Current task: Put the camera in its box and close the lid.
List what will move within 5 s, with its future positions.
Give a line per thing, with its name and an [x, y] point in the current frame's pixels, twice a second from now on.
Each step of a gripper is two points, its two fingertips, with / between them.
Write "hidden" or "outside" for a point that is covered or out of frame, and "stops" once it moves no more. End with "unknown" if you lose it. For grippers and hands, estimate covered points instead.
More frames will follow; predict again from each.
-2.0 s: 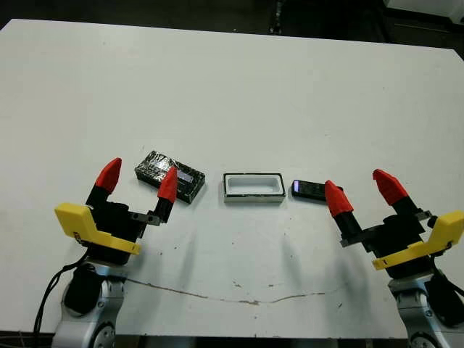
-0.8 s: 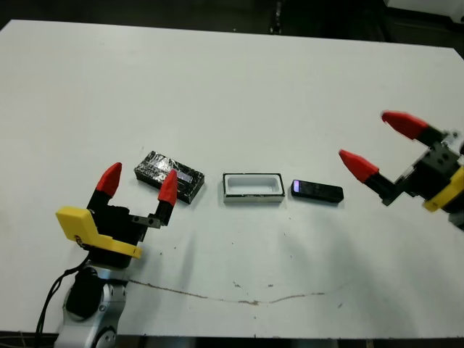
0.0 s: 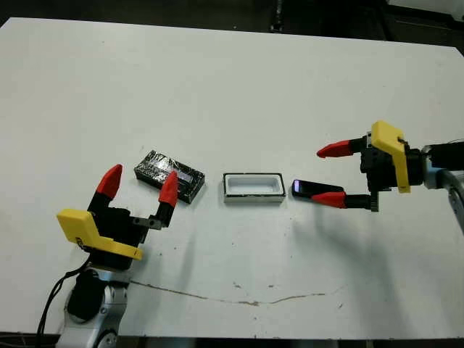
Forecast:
black rectangular camera: [318, 191] [318, 191] [318, 191] [317, 194] [319, 187] [304, 141] [286, 154] [268, 167] [251, 179] [257, 180] [255, 184]
right gripper: [311, 197]/[317, 154] [311, 204]/[316, 163] [307, 202]/[311, 173] [302, 204]/[305, 185] [304, 195]/[307, 178] [289, 149]/[294, 131] [272, 162]/[275, 144] [254, 175]/[257, 157] [236, 188]/[239, 170] [244, 189]/[245, 172] [256, 201]/[252, 177]

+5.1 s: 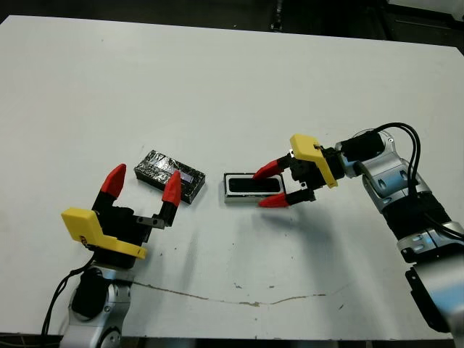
glossy black box lid: [170, 177] [170, 177] [170, 177] [170, 177] [170, 177] [170, 177] [170, 177] [170, 177] [171, 176] [178, 174] [184, 171]
left gripper: [125, 164]/[178, 170] [122, 163]/[176, 170] [123, 119]/[164, 151] [125, 63]/[150, 128] [176, 105]/[165, 161] [194, 139]/[174, 186] [186, 149]/[165, 191] [184, 150]/[162, 192] [180, 152]/[160, 191] [175, 154]/[163, 188] [173, 155]/[168, 186]
right gripper: [258, 204]/[253, 178] [277, 191]/[274, 146] [300, 189]/[310, 158] [323, 191]/[349, 181] [332, 196]/[343, 192] [336, 196]/[339, 193] stops

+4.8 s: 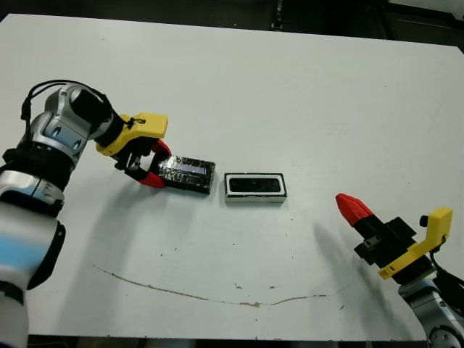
glossy black box lid: [182, 173] [188, 168] [205, 153] [226, 173] [221, 170] [226, 175] [231, 181] [240, 182] [249, 184] [260, 186] [261, 187]
left gripper: [172, 156]/[165, 186] [174, 154]/[172, 185] [186, 149]/[190, 176] [206, 165]/[213, 196] [202, 164]/[212, 192] [205, 168]/[214, 198] [211, 171]/[218, 202] [221, 171]/[226, 202] [231, 172]/[235, 202] [243, 172]/[247, 203] [250, 171]/[253, 206]

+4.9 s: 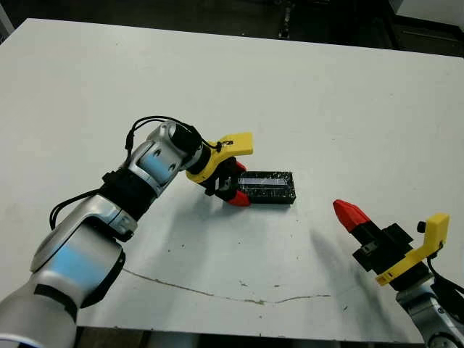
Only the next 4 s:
left gripper: [246, 172]/[251, 204] [262, 170]/[262, 215] [239, 151]/[247, 198] [210, 130]/[221, 178] [219, 120]/[238, 151] [246, 142]/[260, 153] [254, 159]/[258, 163] [235, 139]/[238, 141] [206, 104]/[209, 107]
right gripper: [334, 202]/[337, 199] [333, 203]/[336, 200] [330, 202]/[333, 199] [327, 202]/[331, 199] [328, 203]/[331, 200] [328, 203]/[332, 201] [329, 203]/[333, 200] [334, 199]/[338, 196] [340, 194]/[344, 191]

